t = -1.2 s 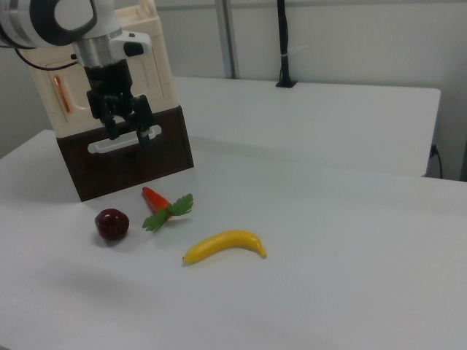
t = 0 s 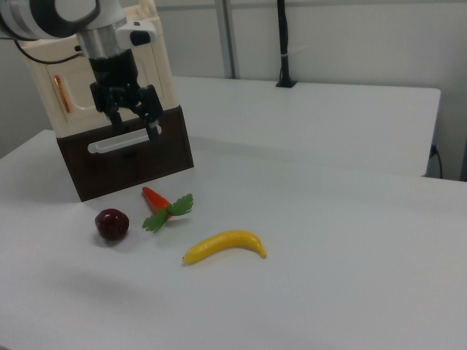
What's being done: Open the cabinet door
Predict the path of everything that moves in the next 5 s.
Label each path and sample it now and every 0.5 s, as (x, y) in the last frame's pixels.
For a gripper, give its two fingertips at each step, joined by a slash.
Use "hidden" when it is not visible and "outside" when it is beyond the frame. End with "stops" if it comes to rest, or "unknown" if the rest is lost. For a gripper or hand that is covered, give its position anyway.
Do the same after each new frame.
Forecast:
cream cabinet door with orange handle: (109, 82) (109, 82) (109, 82) (109, 82) (109, 82) (109, 82) (109, 82) (109, 83) (110, 84) (114, 86) (116, 88)
black robot gripper: (120, 131)/(153, 138) (89, 108)/(124, 110) (61, 89)/(98, 87) (53, 91)/(87, 87) (46, 94)/(75, 87) (48, 94)/(69, 89) (55, 94)/(66, 90) (58, 95)/(66, 93) (58, 98)/(68, 96) (50, 101)/(84, 98) (39, 100)/(82, 95)

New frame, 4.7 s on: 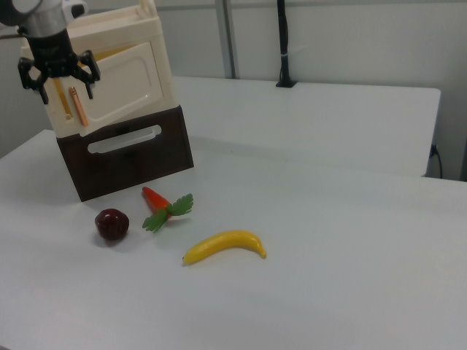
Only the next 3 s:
cream cabinet door with orange handle: (115, 87) (117, 88) (119, 89) (130, 89) (144, 89) (160, 88) (179, 81)
black robot gripper: (47, 103)/(91, 98) (32, 97)/(74, 92) (16, 91)/(56, 86) (41, 98)/(79, 93) (80, 109)/(116, 106) (114, 122)/(148, 121) (130, 144)/(165, 146)

